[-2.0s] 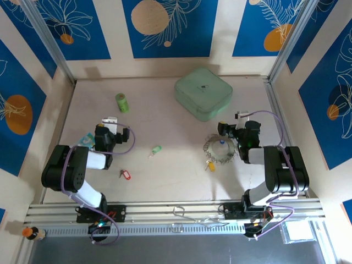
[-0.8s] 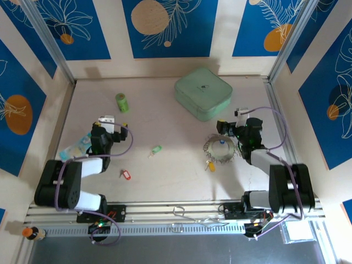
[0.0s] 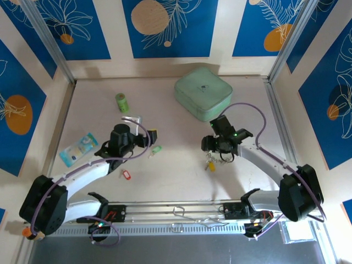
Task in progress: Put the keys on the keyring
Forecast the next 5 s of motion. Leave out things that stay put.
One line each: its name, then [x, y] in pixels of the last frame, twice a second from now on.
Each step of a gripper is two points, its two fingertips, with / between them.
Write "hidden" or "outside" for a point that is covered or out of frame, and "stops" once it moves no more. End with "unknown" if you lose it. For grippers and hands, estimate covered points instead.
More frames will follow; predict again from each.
large metal keyring with tagged keys: [220, 149] [220, 149] [220, 149] [221, 149] [221, 149] [213, 152] [201, 157] [199, 158] stops
robot's left gripper: [137, 127]/[154, 130] [147, 135]/[163, 137] stops
robot's right gripper: [206, 146]/[217, 146] [207, 155]/[214, 155] [208, 155]/[212, 155] [209, 156]/[213, 156] [211, 155]/[212, 154] [202, 158]/[202, 158] [191, 166]/[191, 165] [190, 166]/[191, 166] [188, 169]/[191, 167] [188, 160]/[193, 159] [192, 163]/[197, 164]

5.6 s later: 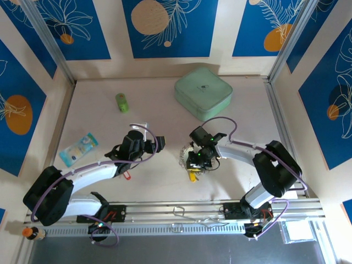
large metal keyring with tagged keys: [196, 158] [196, 158] [196, 158] [195, 157] [196, 155] [188, 151] [184, 154] [181, 159] [180, 163] [182, 164] [184, 164]
robot's left gripper: [146, 137]/[162, 138] [146, 137]/[162, 138] [146, 137]/[162, 138] [146, 137]/[162, 138] [142, 135]/[158, 138] [156, 129]/[165, 137] [179, 144]/[179, 147] [183, 153]/[182, 158] [184, 155]/[184, 158] [183, 159]/[183, 159] [184, 155]/[184, 156]
robot's right gripper: [190, 168]/[193, 169] [190, 169]/[192, 169] [190, 170]/[192, 170] [189, 168]/[190, 168] [193, 162]/[193, 162] [190, 152]/[191, 152] [188, 152]/[189, 151] [188, 155]/[188, 155] [187, 156]/[187, 155] [190, 151]/[194, 143] [190, 152]/[195, 145]

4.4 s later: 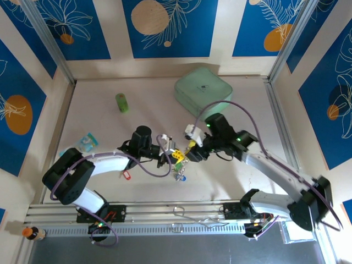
robot's right gripper: [186, 154]/[190, 146] [191, 151]/[196, 144] [187, 158]/[191, 149] [190, 159]/[192, 152] [187, 157]/[189, 150] [184, 157]/[185, 151] [184, 154]/[184, 154] [184, 155]/[184, 155] [186, 161]/[187, 153] [184, 158]/[186, 152] [188, 158]/[190, 152]

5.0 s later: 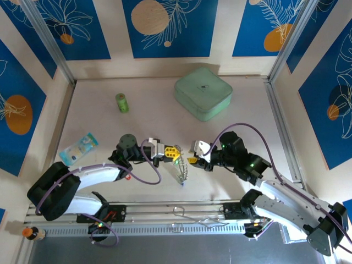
robot's right gripper: [189, 158]/[190, 152] [184, 157]/[185, 152] [182, 156]/[182, 152] [181, 155]/[181, 155] [179, 160]/[179, 155] [182, 161]/[183, 155] [181, 161]/[181, 155] [183, 160]/[183, 154] [180, 160]/[180, 157] [179, 159]/[179, 159] [179, 161]/[179, 156]

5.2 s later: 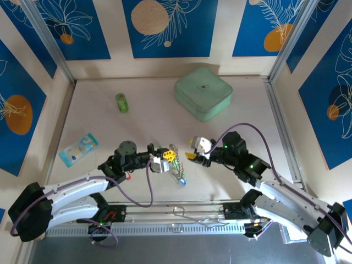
large metal keyring with tagged keys: [176, 162] [174, 155] [174, 152] [166, 151] [149, 142] [120, 135] [122, 136] [122, 139] [122, 140] [130, 141] [142, 142]
key with green tag: [156, 151] hidden hidden hidden [156, 151] [156, 151] [156, 151] [156, 151] [156, 151] [166, 156] [183, 164]
robot's left gripper: [175, 154]/[175, 154] [174, 150]/[174, 150] [173, 143]/[173, 143] [167, 138]/[168, 138] [142, 128]/[142, 129] [111, 127]/[112, 127] [110, 127]/[111, 127] [112, 128]/[113, 128] [113, 128]/[113, 128] [113, 128]/[113, 128] [130, 130]/[130, 130]
robot's right gripper: [186, 153]/[189, 144] [194, 141]/[199, 134] [194, 141]/[200, 134] [194, 141]/[199, 135] [182, 137]/[186, 131] [165, 143]/[171, 141] [153, 148]/[158, 147] [152, 151]/[157, 150] [152, 152]/[155, 151] [154, 152]/[155, 152] [178, 158]/[178, 158]

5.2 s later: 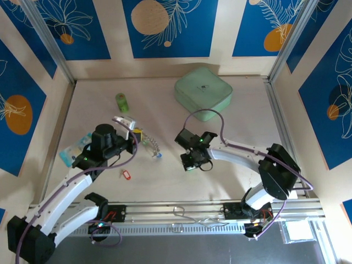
large metal keyring with tagged keys: [147, 142] [159, 147] [159, 144] stops
key with green tag: [189, 168] [196, 173] [187, 173] stops
robot's left gripper: [141, 132]/[141, 132] [156, 134]/[156, 135] stops
robot's right gripper: [191, 165]/[191, 165] [200, 171]/[200, 170] [191, 170]/[192, 170] [188, 167]/[191, 167] [188, 168]/[193, 167] [187, 169]/[192, 168] [189, 169]/[192, 168] stops

